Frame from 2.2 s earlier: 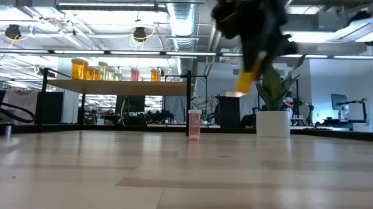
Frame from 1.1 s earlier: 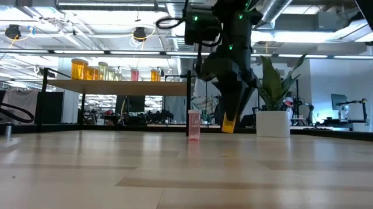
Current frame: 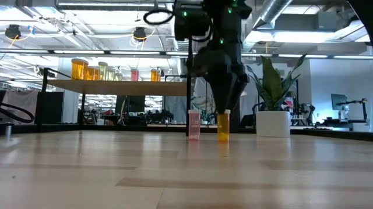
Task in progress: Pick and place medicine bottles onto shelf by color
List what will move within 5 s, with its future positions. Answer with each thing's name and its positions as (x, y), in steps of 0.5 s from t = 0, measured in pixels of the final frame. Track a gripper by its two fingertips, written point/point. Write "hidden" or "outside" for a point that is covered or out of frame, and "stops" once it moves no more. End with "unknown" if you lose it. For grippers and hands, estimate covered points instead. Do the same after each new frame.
pink medicine bottle: (194, 125) (194, 125) (194, 125) (194, 125) (194, 125) (194, 125) (194, 125) (194, 125) (193, 115) (191, 89) (189, 64)
robot's left gripper: outside outside outside (181, 34)/(188, 17) (194, 91)/(209, 84) (188, 97)/(200, 95) (188, 111)/(200, 112) (191, 118)/(205, 118) (194, 118)/(203, 117) (202, 111)/(207, 110) (209, 77)/(215, 76)
robot's right gripper: (221, 119)/(230, 119) (227, 75)/(232, 80) (271, 21)/(273, 29) (329, 54)/(333, 54) (350, 75)/(351, 75) (347, 79)/(348, 78) stops

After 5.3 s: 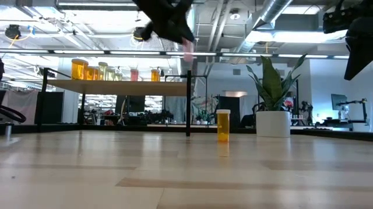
pink medicine bottle: (188, 49) (142, 57) (130, 67) (127, 67) (126, 66) (125, 64) (126, 64) (127, 67) (127, 69) stops
robot's left gripper: (191, 51)/(196, 49) (141, 55)/(147, 54) (129, 65)/(135, 65) (126, 64)/(132, 64) (125, 63)/(131, 63) (123, 61)/(129, 61) (124, 61)/(130, 62) (126, 63)/(132, 64) (126, 65)/(132, 65) (126, 67)/(133, 67) (127, 68)/(134, 68)
robot's right gripper: (345, 79)/(347, 79) (344, 79)/(346, 79) (342, 79)/(344, 79) (340, 77)/(343, 79) (327, 68)/(331, 75) (318, 60)/(323, 71) (317, 59)/(322, 70) (315, 57)/(321, 69) stops

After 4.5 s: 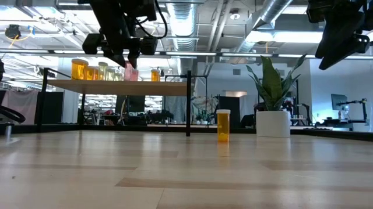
orange medicine bottle: (223, 125) (223, 125) (223, 125) (223, 125) (223, 125) (223, 125) (223, 125) (223, 125) (223, 125) (225, 122) (232, 106)
robot's left gripper: (126, 67)/(133, 67) (127, 68)/(134, 68) (125, 67)/(135, 68) (124, 59)/(136, 60) (132, 28)/(144, 28) (183, 18)/(191, 11) (216, 55)/(227, 46) (219, 99)/(240, 94) (212, 114)/(232, 111) (217, 125)/(236, 121) (226, 127)/(234, 125)

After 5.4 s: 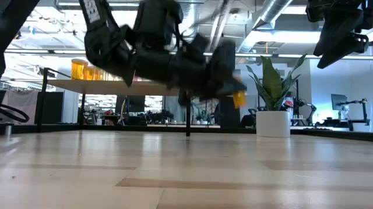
orange medicine bottle: (238, 92) (200, 48) (163, 54) (152, 66) (150, 72) stops
robot's left gripper: (238, 101)/(243, 99) (208, 42)/(213, 39) (162, 51)/(167, 49) (152, 68)/(157, 66) (150, 73)/(155, 72) (148, 75)/(154, 74) (148, 75)/(154, 74) (149, 76)/(154, 75) (150, 78)/(156, 77) (148, 81)/(156, 79) (150, 73)/(161, 71)

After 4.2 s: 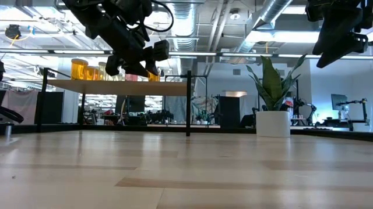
robot's left gripper: (150, 78)/(155, 77) (148, 79)/(158, 77) (149, 67)/(160, 64) (145, 30)/(154, 25) (110, 14)/(116, 7) (106, 39)/(110, 29) (107, 52)/(108, 40) (105, 65)/(107, 54) (97, 89)/(99, 81) stops
robot's right gripper: (313, 54)/(318, 67) (313, 54)/(318, 67) (313, 54)/(318, 67) (312, 54)/(318, 67) (311, 52)/(317, 66) (311, 52)/(317, 66) (311, 52)/(317, 66) (311, 52)/(317, 66) (311, 52)/(317, 66) (311, 52)/(317, 66) (324, 51)/(324, 67)

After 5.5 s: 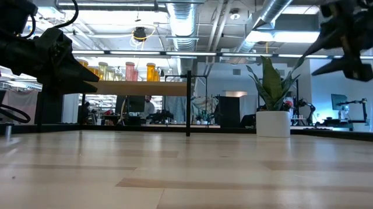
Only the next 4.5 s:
robot's left gripper: (97, 90)/(98, 81) (97, 90)/(98, 81) (97, 90)/(98, 81) (97, 90)/(98, 81) (97, 90)/(98, 81) (97, 90)/(98, 81) (97, 89)/(98, 80) (100, 61)/(100, 54) (99, 55)/(99, 48) (99, 55)/(99, 48)
robot's right gripper: (306, 53)/(314, 72) (291, 32)/(289, 52) (294, 19)/(287, 36) (285, 39)/(285, 50) (286, 48)/(290, 58) stops

